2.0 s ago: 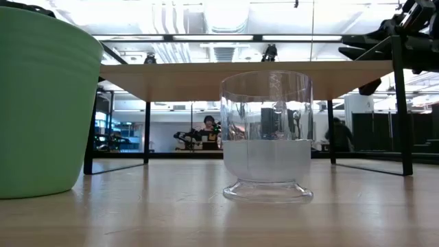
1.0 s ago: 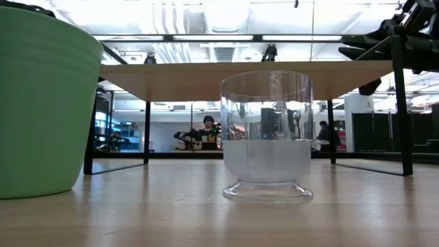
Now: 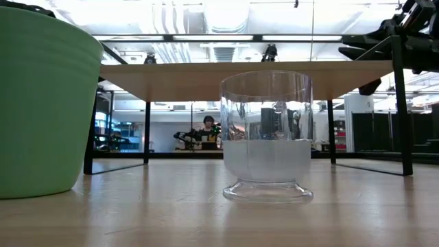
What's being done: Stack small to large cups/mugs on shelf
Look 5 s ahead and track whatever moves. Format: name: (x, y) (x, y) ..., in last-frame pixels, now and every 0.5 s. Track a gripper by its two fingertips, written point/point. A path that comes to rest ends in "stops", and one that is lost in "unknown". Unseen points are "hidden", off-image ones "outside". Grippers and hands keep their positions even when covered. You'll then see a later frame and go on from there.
robot's left gripper: (117, 63)/(116, 61) (117, 63)/(116, 61) (117, 63)/(116, 61) (123, 13)/(122, 10) outside outside outside outside (250, 20)/(252, 16) (240, 58)/(243, 55) (240, 60)/(243, 56)
robot's right gripper: (343, 42)/(340, 47) (343, 42)/(340, 47) (343, 42)/(340, 48) (342, 43)/(340, 48) (342, 43)/(340, 49) (343, 41)/(340, 47) outside outside outside outside outside

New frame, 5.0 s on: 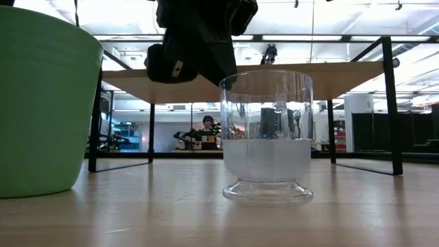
clear glass mug: (266, 136) (295, 133) (285, 133) (286, 133) (286, 133) (286, 133) (286, 133) (286, 133) (286, 133) (277, 104) (237, 4)
robot's left gripper: (240, 60)/(243, 56) (258, 65)/(261, 62) (264, 48)/(265, 48) outside (290, 16)/outside (261, 44)/(271, 15) (246, 74)/(255, 51) (264, 61)/(275, 35) (263, 79)/(274, 54) (272, 76)/(274, 73) outside

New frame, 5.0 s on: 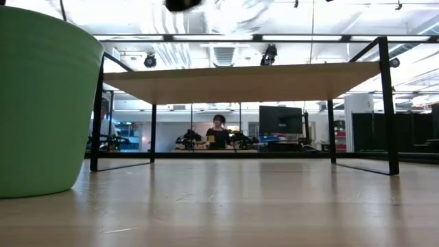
clear glass mug: (237, 4) (178, 38) (176, 57) (171, 58) stops
robot's left gripper: outside (181, 21)/(181, 21) (175, 43)/(175, 43) (173, 46)/(175, 45) (176, 39)/(182, 37) outside outside outside outside outside outside

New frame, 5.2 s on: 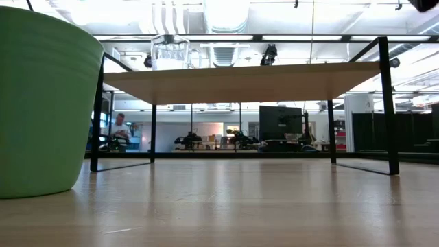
white mug: hidden hidden hidden hidden (341, 3) (279, 8) (245, 16) (244, 32) (245, 41) (247, 44) (248, 47)
robot's right gripper: outside outside outside outside outside outside outside (254, 15)/(254, 15) (254, 19)/(254, 19) (256, 28)/(256, 28) (253, 25)/(254, 31)

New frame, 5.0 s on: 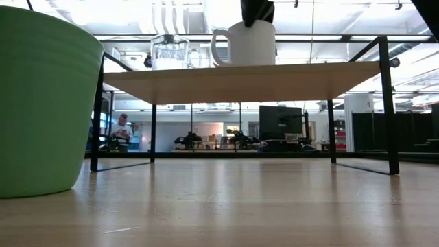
green cup: (33, 103) (33, 103) (33, 103) (33, 103) (33, 103) (33, 103) (33, 103) (33, 103) (33, 103) (70, 72) (151, 2)
robot's left gripper: outside outside outside outside outside outside (32, 3)/outside (32, 11)/(34, 4) (35, 15)/(37, 8) (37, 44)/(39, 38) outside
robot's right gripper: (253, 25)/(254, 31) (243, 4)/(244, 11) outside outside outside outside stops

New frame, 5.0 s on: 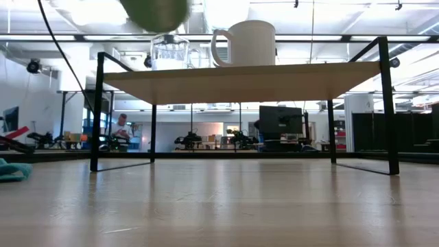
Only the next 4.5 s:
green cup: (151, 2) (235, 0) (274, 0) (306, 0) (285, 1) (226, 3) (237, 8) (239, 12) (226, 13) (218, 20)

